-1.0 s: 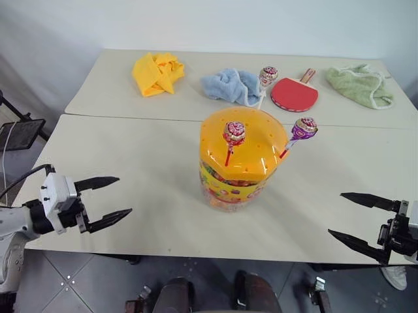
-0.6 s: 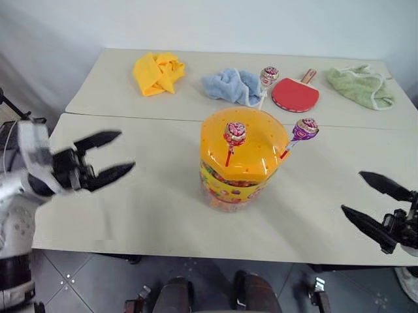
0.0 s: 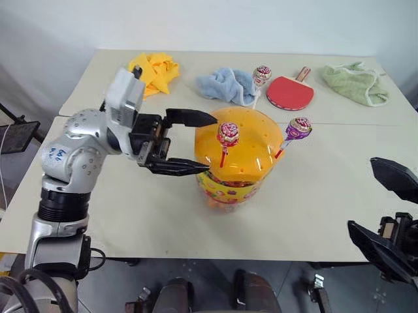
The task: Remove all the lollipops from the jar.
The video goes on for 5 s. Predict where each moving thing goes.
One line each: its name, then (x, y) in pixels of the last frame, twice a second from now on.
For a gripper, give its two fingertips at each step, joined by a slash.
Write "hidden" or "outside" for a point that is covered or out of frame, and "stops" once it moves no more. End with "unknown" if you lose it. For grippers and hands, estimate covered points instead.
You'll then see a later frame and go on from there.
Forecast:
red lollipop: (233, 140) (233, 140) (168, 48) (114, 152) (98, 199) (110, 193) (110, 193) hidden hidden (110, 193) (110, 193)
purple lollipop: (300, 134) (300, 134) (300, 134) (300, 134) (300, 134) (298, 133) (328, 118) (390, 118) (370, 209) (363, 214) (366, 215)
left gripper: (217, 121)/(210, 168) (228, 143)/(233, 167) (191, 68)/(192, 72) (121, 162)/(124, 165) (78, 168)/(88, 177) (135, 133)/(137, 160) (166, 137)/(163, 175) (175, 148)/(169, 192) (180, 153)/(175, 196) (172, 130)/(174, 164) (170, 120)/(172, 144)
right gripper: (371, 159)/(348, 222) (359, 152)/(330, 205) (354, 147)/(329, 199) (303, 186)/(301, 245) (295, 175)/(285, 211) (295, 132)/(282, 158) (299, 113)/(292, 127) (360, 121)/(358, 125) (365, 186)/(358, 194) (333, 133)/(321, 148) (260, 93)/(248, 106)

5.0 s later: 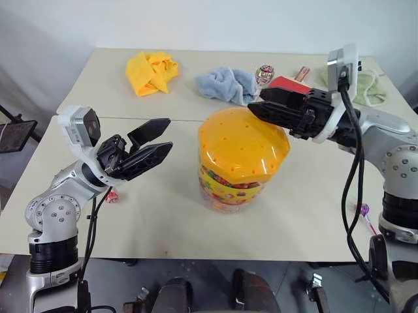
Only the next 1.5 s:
pink and white lollipop: (263, 81) (265, 72) (375, 168) (365, 213)
left gripper: (170, 120)/(172, 144) (170, 117)/(173, 145) (190, 165)/(182, 211) (195, 175)/(187, 221)
right gripper: (260, 93)/(248, 106) (254, 84)/(251, 87) (368, 173)/(366, 176) (372, 215)/(366, 221)

